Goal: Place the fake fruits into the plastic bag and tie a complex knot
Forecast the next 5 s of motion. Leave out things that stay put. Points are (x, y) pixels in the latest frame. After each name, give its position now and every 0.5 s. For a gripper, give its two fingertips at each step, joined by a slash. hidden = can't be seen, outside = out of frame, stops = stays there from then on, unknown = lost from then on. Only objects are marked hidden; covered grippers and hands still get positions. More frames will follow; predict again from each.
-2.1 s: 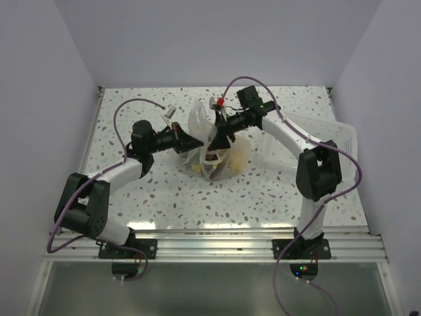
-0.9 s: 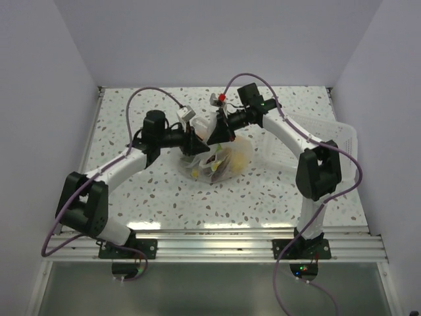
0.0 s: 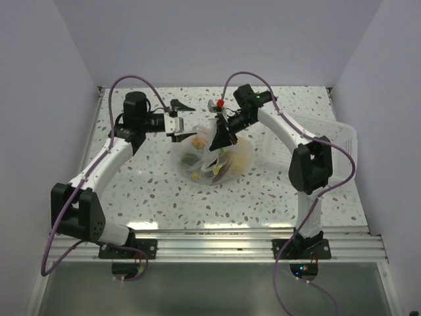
robot's left gripper: (195, 110)/(197, 132) (200, 129)/(199, 136) (195, 127)/(195, 127) (202, 148)/(202, 148) (212, 150)/(212, 151) (204, 145)/(205, 145) (209, 147)/(209, 147) (206, 147)/(206, 147) (201, 152)/(201, 152) (204, 159)/(204, 160) (213, 157)/(213, 157)
robot's right gripper: (210, 149)/(209, 149) (210, 150)/(210, 149) (207, 145)/(207, 143) (206, 143)/(206, 143) (207, 140)/(207, 140) (214, 143)/(220, 133) (220, 143)/(221, 139) (217, 159)/(217, 159) (228, 147)/(228, 143) (218, 155)/(218, 154) (218, 160)/(218, 158)

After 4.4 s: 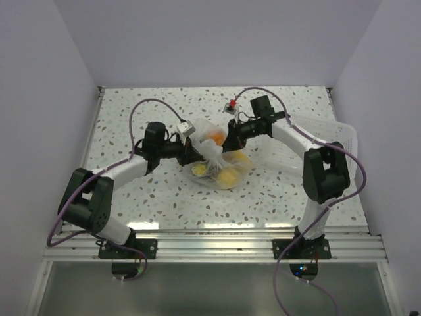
clear plastic bag of fake fruits: (216, 156) (217, 157) (218, 158) (218, 159) (218, 158) (219, 158) (221, 161) (225, 166) stops
robot's left gripper: (203, 157)/(203, 157) (211, 160)/(211, 160) (214, 149)/(214, 150) (216, 155)/(216, 155) (220, 154)/(220, 155) (222, 156)/(222, 156) (226, 157)/(226, 157) (226, 159)/(226, 159) (222, 151)/(223, 151) (220, 151)/(220, 151) (216, 151)/(216, 151)
robot's right gripper: (220, 151)/(220, 150) (217, 159)/(217, 157) (215, 158)/(216, 155) (212, 154)/(213, 148) (211, 155)/(213, 151) (211, 153)/(211, 151) (211, 157)/(216, 149) (211, 157)/(217, 149) (220, 154)/(225, 146) (227, 156)/(228, 152) (224, 159)/(224, 159)

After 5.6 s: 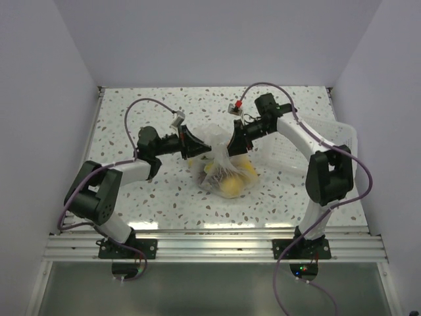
robot's left gripper: (211, 148)/(211, 148) (210, 158)/(210, 158) (222, 164)/(222, 164) (227, 163)/(227, 163) (232, 163)/(232, 163) (230, 158)/(230, 158) (232, 153)/(232, 153) (229, 158)/(229, 158) (232, 151)/(232, 151) (223, 152)/(223, 152) (203, 126)/(204, 126)
robot's right gripper: (225, 156)/(225, 154) (225, 160)/(225, 158) (220, 160)/(220, 155) (216, 158)/(217, 152) (213, 160)/(217, 154) (224, 152)/(228, 145) (228, 158)/(231, 153) (219, 150)/(223, 147) (214, 157)/(218, 151) (222, 158)/(225, 151) (230, 161)/(233, 151)

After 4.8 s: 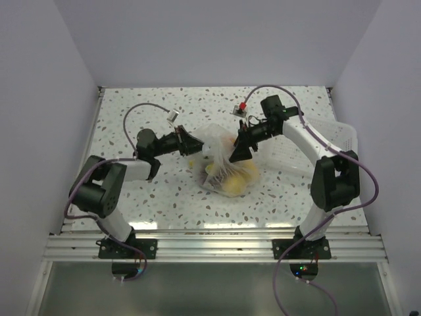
robot's left gripper: (209, 145)/(209, 145) (199, 118)/(199, 119) (211, 122)/(211, 122) (213, 116)/(213, 117) (179, 103)/(187, 115) (206, 127)/(207, 149) (218, 128)/(221, 147) (217, 137)/(219, 140) (195, 120)/(195, 120) (216, 134)/(216, 134) (208, 127)/(208, 127)
robot's right gripper: (229, 161)/(231, 152) (226, 143)/(231, 133) (207, 130)/(213, 120) (214, 141)/(215, 139) (219, 143)/(219, 143) (224, 148)/(224, 148) (225, 148)/(225, 148) (226, 147)/(226, 147) (231, 127)/(231, 127) (219, 142)/(219, 141) (226, 141)/(226, 141)

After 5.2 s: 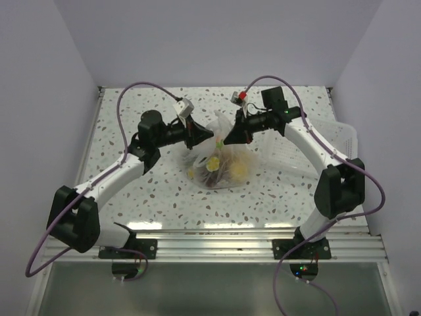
robot's left gripper: (213, 133)/(213, 133) (192, 126)/(199, 137) (197, 113)/(197, 137) (224, 128)/(221, 152) (231, 135)/(227, 152) (225, 135)/(221, 145) (223, 139)/(223, 139) (224, 139)/(224, 139) (223, 135)/(223, 135) (223, 134)/(223, 134) (219, 132)/(219, 132)
robot's right gripper: (224, 142)/(224, 142) (225, 142)/(225, 142) (220, 143)/(220, 143) (220, 151)/(220, 151) (223, 151)/(223, 151) (222, 156)/(222, 156) (232, 169)/(228, 152) (236, 151)/(251, 138) (219, 147)/(237, 135) (220, 148)/(236, 138) (229, 149)/(230, 148)

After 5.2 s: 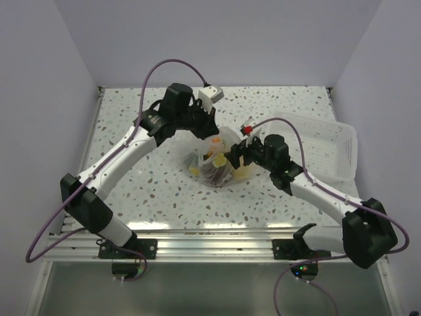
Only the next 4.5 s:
robot's left gripper: (219, 131)/(219, 131) (219, 129)/(219, 129) (219, 128)/(219, 128) (210, 110)/(218, 120) (196, 98)/(206, 116) (214, 108)/(216, 112) (192, 119)/(192, 119) (220, 134)/(220, 134) (224, 117)/(224, 117) (228, 123)/(228, 123)
robot's right gripper: (225, 154)/(238, 143) (219, 138)/(235, 129) (222, 133)/(224, 132) (219, 145)/(219, 145) (219, 146)/(219, 146) (220, 145)/(220, 145) (223, 140)/(223, 140) (219, 141)/(219, 141) (214, 146)/(215, 145) (210, 151)/(213, 147)

